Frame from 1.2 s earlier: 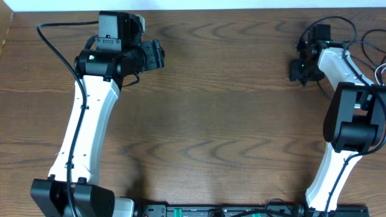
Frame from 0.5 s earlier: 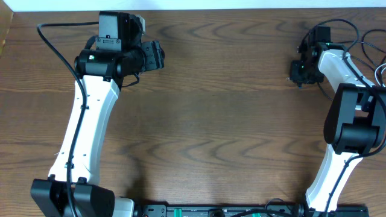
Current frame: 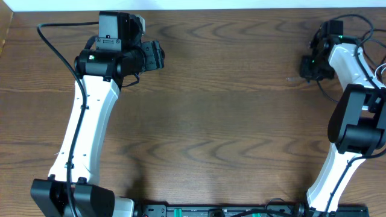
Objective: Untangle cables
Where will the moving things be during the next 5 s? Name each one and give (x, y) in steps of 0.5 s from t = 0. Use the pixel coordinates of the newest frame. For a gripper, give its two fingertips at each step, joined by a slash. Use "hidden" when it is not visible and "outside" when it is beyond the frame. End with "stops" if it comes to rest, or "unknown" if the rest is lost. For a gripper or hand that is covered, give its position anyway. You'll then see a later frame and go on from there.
robot's right gripper: (308, 75)/(309, 75) (335, 59)/(336, 60) outside outside (328, 41)/(357, 47) (293, 49)/(329, 41) (293, 59)/(332, 48) (292, 42)/(331, 29) (299, 72)/(339, 63) (291, 111)/(330, 105) (285, 122)/(321, 116)

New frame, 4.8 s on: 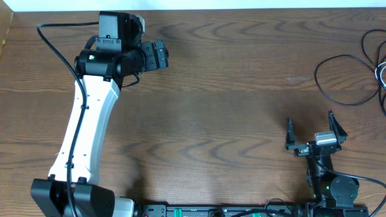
robot's left gripper: (138, 58)/(166, 54) (138, 58)/(166, 54) (138, 58)/(166, 54) (136, 61)/(165, 56) (119, 54)/(151, 50) (100, 92)/(131, 87) (96, 117)/(126, 111) (100, 124)/(129, 118) stops
robot's right gripper: (289, 118)/(327, 112) (284, 123)/(318, 117) stops

